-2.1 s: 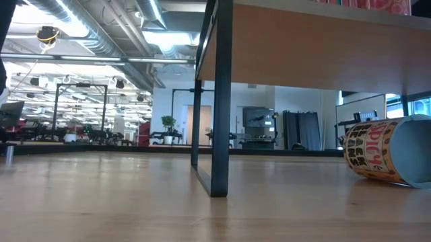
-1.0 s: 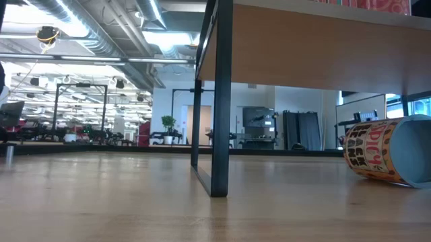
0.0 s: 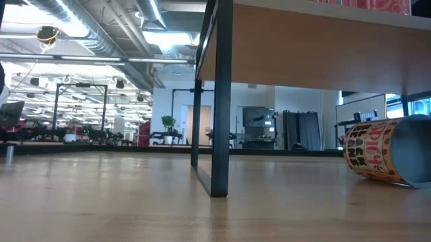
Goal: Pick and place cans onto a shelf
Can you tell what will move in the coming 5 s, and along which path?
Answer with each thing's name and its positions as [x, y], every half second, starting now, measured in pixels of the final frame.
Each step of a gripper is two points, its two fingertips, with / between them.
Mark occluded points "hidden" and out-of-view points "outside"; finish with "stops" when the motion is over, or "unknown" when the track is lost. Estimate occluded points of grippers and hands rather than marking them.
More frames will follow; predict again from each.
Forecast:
orange spicy black beans can: [393, 151] [387, 151] [374, 151] [364, 151] [390, 103] hidden hidden hidden hidden hidden hidden
wooden shelf with black metal legs: [310, 62] [308, 63] [304, 66] stops
robot's right gripper: [421, 135]/[419, 123] [400, 143]/[399, 131] [383, 150]/[384, 140] [381, 150]/[381, 149] [406, 113]/[406, 113] outside outside outside outside outside outside

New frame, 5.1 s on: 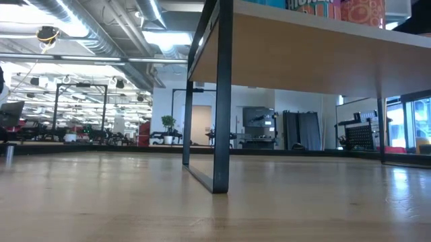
robot's right gripper: outside [343, 37]/[343, 37] [351, 47]/[351, 47] [345, 48]/[346, 49] [343, 47]/[345, 48] [339, 46]/[340, 48] [339, 44]/[341, 45] [338, 48]/[340, 49] [342, 46]/[343, 46] [339, 46]/[344, 51] [332, 13]/[336, 20]

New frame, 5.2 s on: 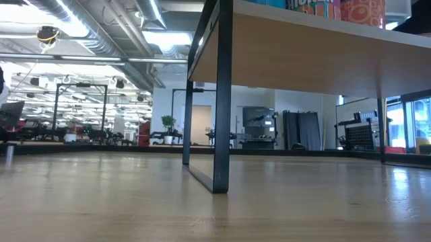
wooden shelf with black metal legs: [302, 67] [302, 67] [302, 67] [310, 59] [310, 53] [306, 51] [302, 50] [299, 49] [299, 49] [300, 49] [305, 48]
robot's left gripper: outside outside outside outside outside outside outside [191, 25]/[191, 25] [207, 76]/[207, 76] [217, 108]/[217, 108] [210, 99]/[210, 99]
robot's right gripper: [324, 42]/[325, 44] [332, 80]/[332, 80] [357, 110]/[357, 110] [381, 108]/[381, 109] [399, 100]/[399, 101] [417, 94]/[417, 94] [398, 83]/[397, 83] [342, 32]/[342, 32] outside outside outside

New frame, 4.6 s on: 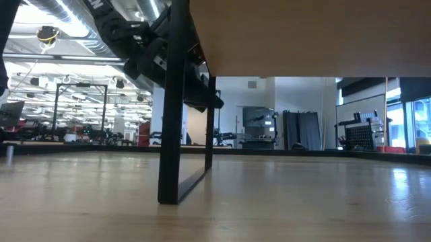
wooden shelf with black metal legs: [300, 48] [306, 47] [313, 46] [317, 46] [317, 46] [317, 46] [304, 44] [300, 44] stops
robot's left gripper: [216, 106]/[216, 106] [208, 97]/[208, 97] [207, 87]/[207, 87] [199, 51]/[199, 51] [186, 49]/[186, 49] [186, 48]/[186, 48] [186, 48]/[186, 48] [184, 39]/[184, 39] outside outside outside
robot's right gripper: outside outside [341, 7]/[342, 7] [406, 61]/[407, 61] outside outside outside outside outside outside outside

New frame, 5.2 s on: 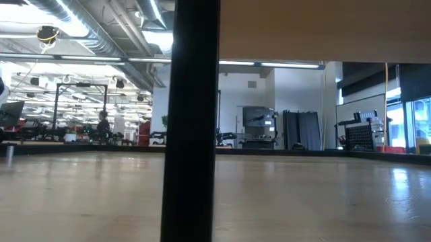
robot's left gripper: outside outside outside outside [110, 29]/[110, 29] [113, 47]/[113, 47] [113, 52]/[113, 52] stops
robot's right gripper: outside outside outside outside outside [376, 2]/[375, 3] [371, 24]/[370, 25] [371, 40]/[370, 41] stops

